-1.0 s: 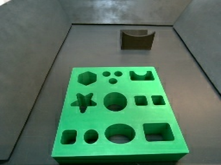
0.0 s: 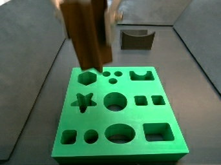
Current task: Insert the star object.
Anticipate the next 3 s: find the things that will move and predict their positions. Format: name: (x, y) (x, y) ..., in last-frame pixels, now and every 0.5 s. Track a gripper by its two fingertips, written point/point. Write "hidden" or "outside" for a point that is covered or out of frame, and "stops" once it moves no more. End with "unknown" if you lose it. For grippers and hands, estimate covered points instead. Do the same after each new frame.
brown star peg: (88, 34) (85, 60) (82, 77) (81, 83) (80, 89) (81, 91) (84, 90)
green shape board: (118, 114) (118, 114) (118, 114) (117, 114) (116, 114) (117, 111) (118, 108)
robot gripper: (68, 39)/(109, 44) (68, 64)/(102, 69) (68, 82)/(96, 87) (66, 88)/(94, 94) (65, 95)/(92, 100) (65, 97)/(92, 102) (67, 95)/(92, 100)

